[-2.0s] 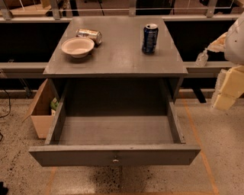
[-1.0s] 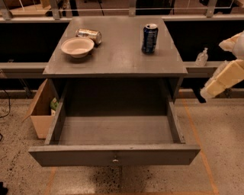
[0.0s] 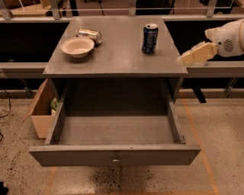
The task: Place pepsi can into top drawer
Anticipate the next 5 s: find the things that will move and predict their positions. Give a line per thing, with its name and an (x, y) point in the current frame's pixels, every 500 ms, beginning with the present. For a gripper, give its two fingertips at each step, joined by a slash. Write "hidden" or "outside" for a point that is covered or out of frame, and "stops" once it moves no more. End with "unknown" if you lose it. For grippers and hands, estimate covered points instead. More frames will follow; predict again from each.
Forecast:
robot gripper: (179, 61)/(206, 33) (175, 61)/(201, 34) (165, 61)/(190, 38) (152, 54)/(177, 35) (147, 54)/(173, 34) (143, 51)/(168, 33) (135, 45)/(159, 29) (135, 42)/(150, 30) (135, 40)/(146, 29) (137, 38)/(148, 27) (141, 41)/(150, 29)

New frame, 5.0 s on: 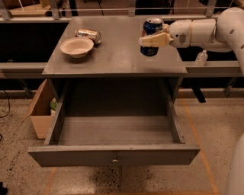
blue pepsi can: (151, 37) (152, 38) (150, 43) (144, 52) (135, 64) (130, 73) (127, 78) (124, 95) (118, 107) (114, 111) (108, 113)
robot gripper: (141, 41)/(150, 29) (141, 42)/(150, 30) (140, 47)/(149, 34) (134, 58)/(143, 43) (125, 72)/(133, 55) (120, 82)/(127, 64) (117, 88)/(124, 70) (114, 104)/(121, 86) (109, 117)/(115, 99) (105, 121)/(110, 103) (100, 123)/(104, 105)

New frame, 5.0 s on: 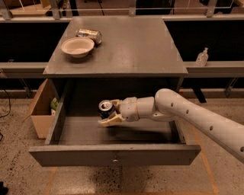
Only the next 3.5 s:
blue pepsi can: (108, 113) (103, 115) (99, 116) (98, 116) (100, 118) (102, 116) (105, 110) (111, 106)
robot gripper: (100, 123)/(104, 105) (94, 124)/(98, 107) (90, 124)/(95, 107) (89, 124)/(95, 106) (92, 124)/(101, 100) (98, 122)/(109, 97) (111, 113)/(120, 97) (128, 109)/(134, 97)

